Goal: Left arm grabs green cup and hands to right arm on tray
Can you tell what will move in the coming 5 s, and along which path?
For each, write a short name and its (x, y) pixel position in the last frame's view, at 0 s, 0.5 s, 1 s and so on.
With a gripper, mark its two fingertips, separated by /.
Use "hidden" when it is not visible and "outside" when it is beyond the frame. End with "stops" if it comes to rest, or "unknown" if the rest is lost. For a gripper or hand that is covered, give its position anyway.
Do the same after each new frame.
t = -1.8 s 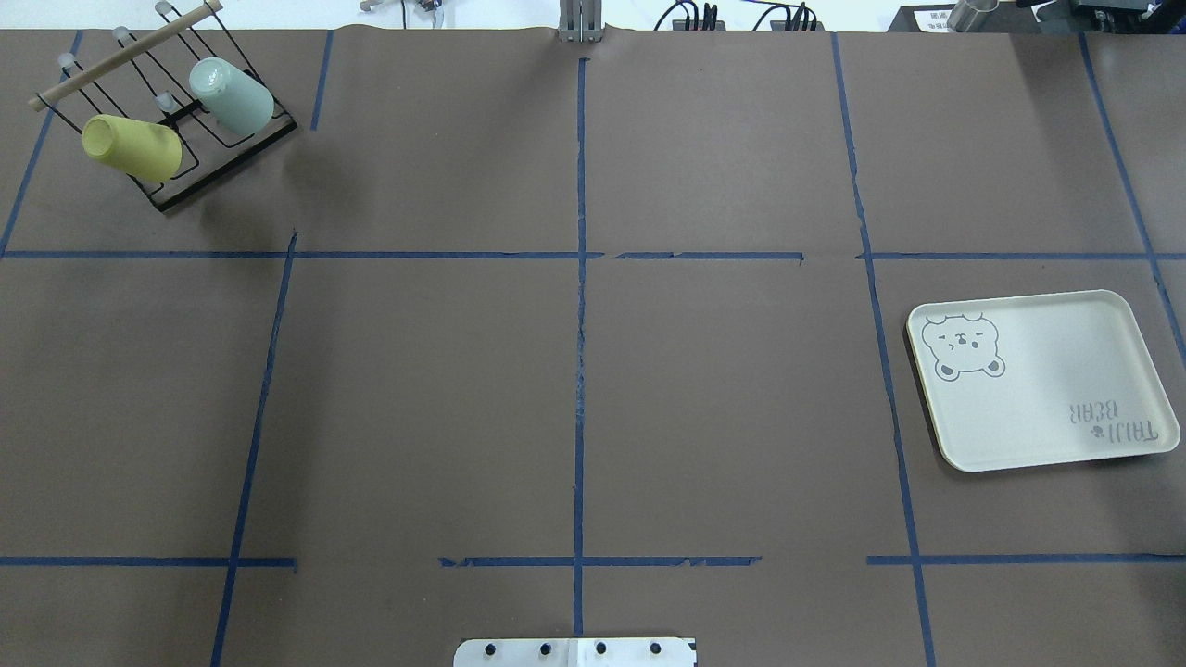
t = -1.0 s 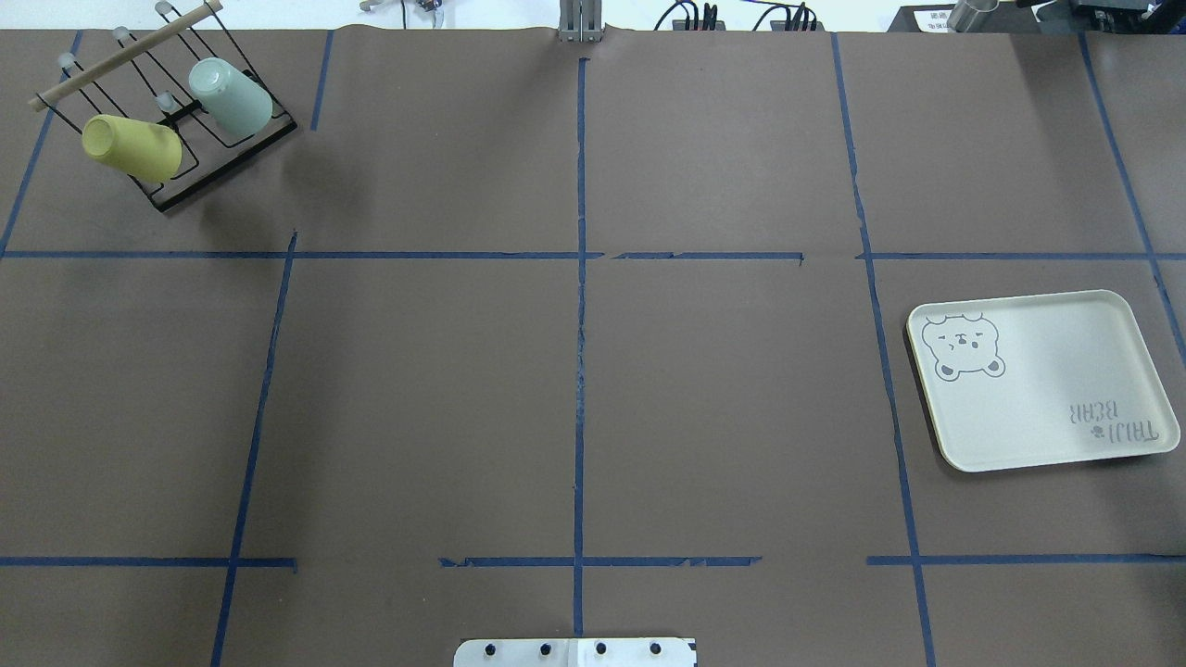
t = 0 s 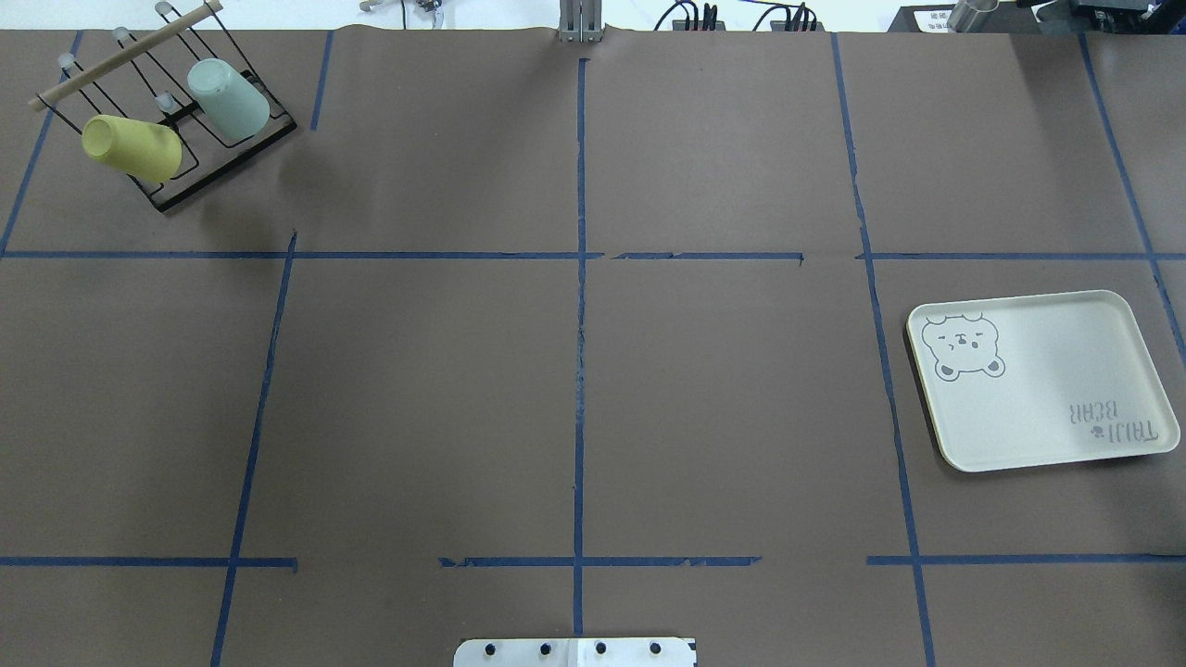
pale green cup: (230, 96) (230, 96) (230, 96) (230, 96) (230, 96) (230, 96) (226, 94) (201, 68) (155, 38) (141, 66) (188, 125)
robot's left gripper: outside (48, 70)/(122, 84) (141, 39)/(212, 48) (182, 55)/(251, 64) (189, 69)/(256, 79) (197, 87)/(263, 97) (200, 88)/(256, 97) (185, 56)/(234, 62) (131, 14)/(181, 14) (104, 56)/(152, 50) (180, 137)/(219, 121)
robot's right gripper: outside outside outside outside outside outside outside outside outside outside (1084, 289)/(1144, 287)

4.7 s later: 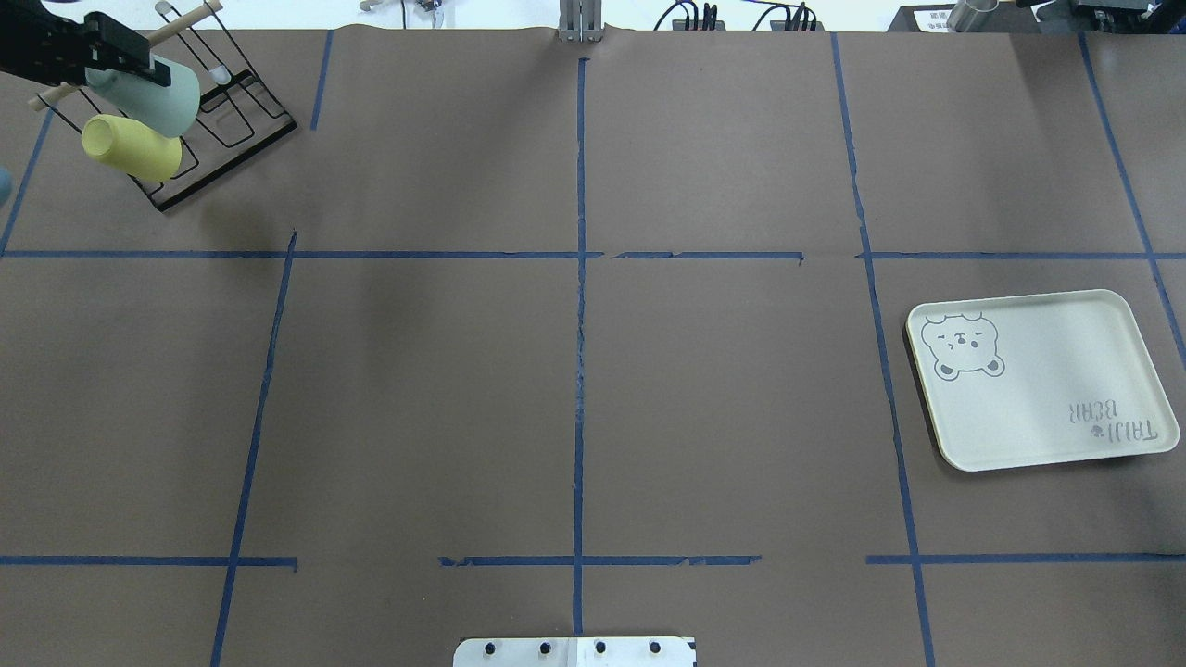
pale green cup: (145, 93) (229, 155) (313, 217) (384, 276) (429, 348) (472, 421) (484, 422) (492, 422) stops
robot's left gripper: (135, 97)/(179, 88) (223, 172)/(255, 150) (327, 239)/(350, 206) (393, 298)/(407, 261) (445, 370)/(449, 336) (484, 428)/(484, 396) (495, 434)/(496, 399) (504, 430)/(505, 394) stops
robot's right gripper: (1169, 291)/outside (1014, 294)/(1068, 298) (843, 324)/(884, 341) (747, 365)/(766, 389) (659, 395)/(658, 418) (612, 379)/(610, 408) (560, 353)/(566, 388) (541, 353)/(551, 390) (529, 374)/(540, 408) (520, 386)/(528, 410) (518, 390)/(523, 407)

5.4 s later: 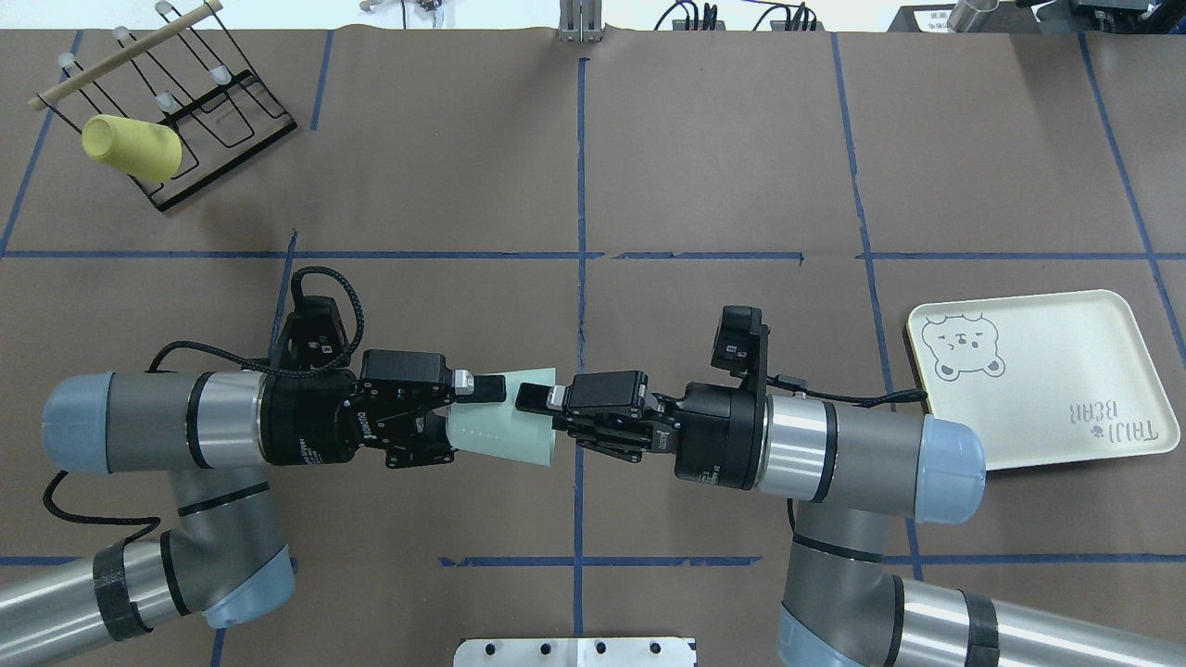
pale green cup: (502, 415) (502, 415) (502, 415) (503, 416) (504, 417) (504, 417) (524, 394) (589, 350) (684, 333) (801, 306) (969, 275)
robot's left gripper: (514, 427)/(515, 388) (513, 426)/(514, 387) (514, 426)/(515, 387) (514, 426)/(515, 387) (508, 428)/(509, 377) (506, 397)/(505, 339) (480, 297)/(492, 236) (396, 258)/(438, 212) (290, 236)/(357, 215) (147, 248)/(227, 257) outside
robot's right gripper: (516, 393)/(521, 409) (516, 394)/(520, 408) (516, 393)/(519, 406) (516, 395)/(519, 406) (517, 399)/(517, 400) (518, 400)/(519, 401) (530, 380)/(530, 381) (573, 323)/(574, 324) (643, 315)/(645, 316) (764, 309)/(765, 308) (926, 281)/(927, 281)

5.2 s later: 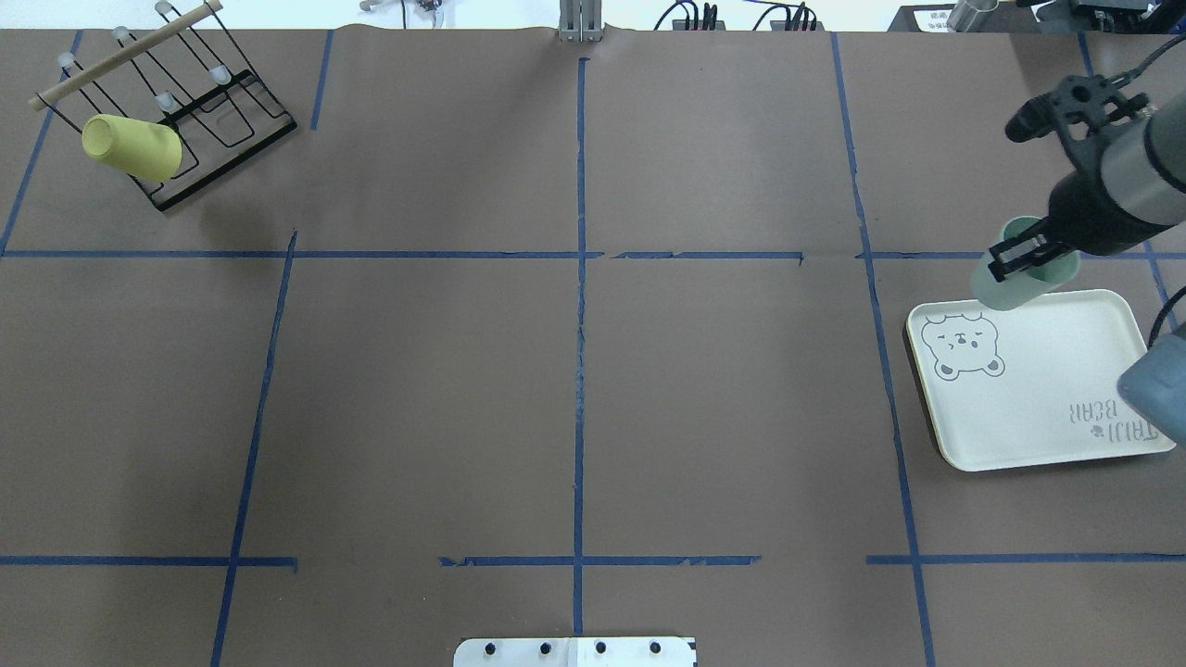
pale green cup: (1025, 265) (1050, 285) (1075, 305) (1081, 327) (1068, 351) (1058, 356) stops
robot's right gripper: (976, 281)/(978, 280) (1067, 316)/(1068, 315) (1064, 320)/(1066, 319) (1042, 339)/(1044, 339) (1028, 362)/(1029, 362) (1011, 368)/(1035, 363) (1025, 364)/(1090, 347) outside outside stops

